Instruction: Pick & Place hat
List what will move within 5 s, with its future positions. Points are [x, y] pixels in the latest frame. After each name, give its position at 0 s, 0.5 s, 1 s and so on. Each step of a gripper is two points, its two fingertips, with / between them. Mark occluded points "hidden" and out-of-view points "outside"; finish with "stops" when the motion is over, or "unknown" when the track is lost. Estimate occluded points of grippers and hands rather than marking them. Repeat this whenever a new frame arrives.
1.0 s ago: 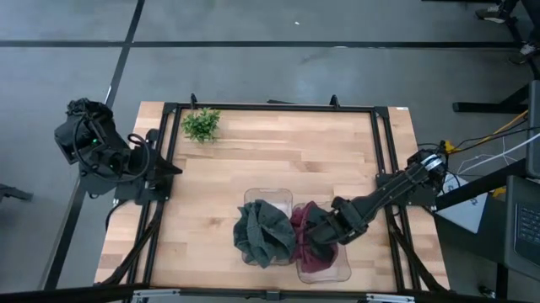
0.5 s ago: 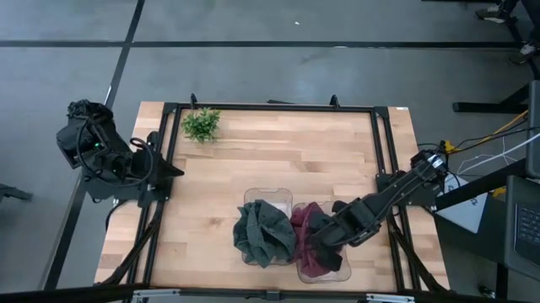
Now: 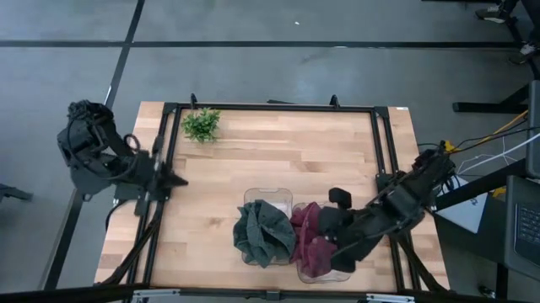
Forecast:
robot's left gripper: [189, 183]/[189, 183] [152, 204]/[151, 204] [163, 189]/[163, 190] [175, 159]/[175, 159] [184, 168]/[184, 168] [201, 188]/[201, 188] [203, 189]/[203, 189] [201, 187]/[201, 187] [202, 186]/[202, 186] [206, 182]/[206, 182] [209, 183]/[209, 183]
robot's right gripper: [318, 234]/[318, 234] [322, 236]/[322, 236] [339, 221]/[338, 221] [341, 218]/[341, 217] [338, 210]/[338, 210] [331, 229]/[331, 228] [316, 246]/[316, 245] [300, 244]/[299, 244] [378, 206]/[377, 206] [351, 190]/[351, 190] [343, 195]/[343, 194]

